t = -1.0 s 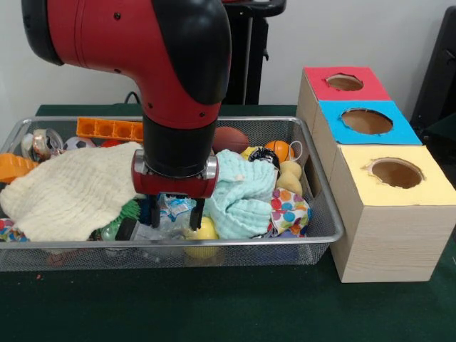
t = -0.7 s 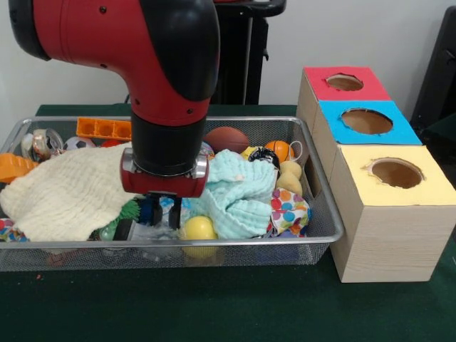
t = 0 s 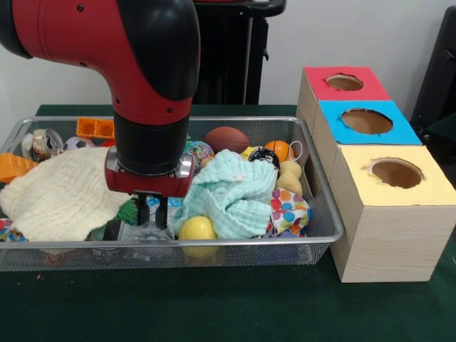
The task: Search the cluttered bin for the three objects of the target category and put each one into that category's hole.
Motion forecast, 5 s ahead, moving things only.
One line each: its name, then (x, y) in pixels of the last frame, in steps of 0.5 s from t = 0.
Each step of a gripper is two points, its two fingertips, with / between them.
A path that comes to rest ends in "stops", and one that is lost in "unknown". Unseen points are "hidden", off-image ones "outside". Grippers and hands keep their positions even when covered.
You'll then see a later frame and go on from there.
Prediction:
crushed clear plastic bottle with blue label: (155, 217) (157, 204) (192, 167) (260, 132) (313, 111) (347, 94) (358, 94) (363, 105) (367, 112) (370, 115) hidden
gripper: (149, 230)/(146, 229) (150, 222)/(147, 222) (188, 179)/(185, 179) (250, 141)/(247, 141) (320, 119)/(317, 119) (360, 97)/(357, 97) (358, 100)/(355, 100) (360, 115)/(357, 115) (364, 122)/(361, 122) (377, 130)/(352, 129) (373, 132)/(348, 131)

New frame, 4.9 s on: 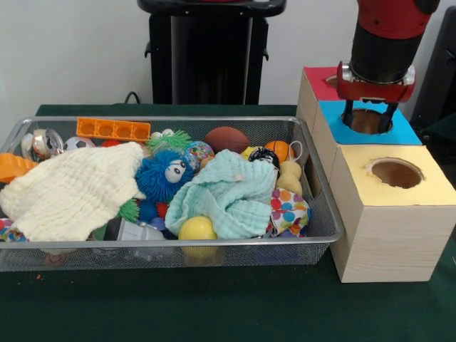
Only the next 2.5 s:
gripper: (374, 133)/(348, 132) (374, 127)/(348, 125) (362, 103)/(335, 101) (308, 98)/(279, 93) (200, 116)/(173, 109) (162, 124)/(136, 117)

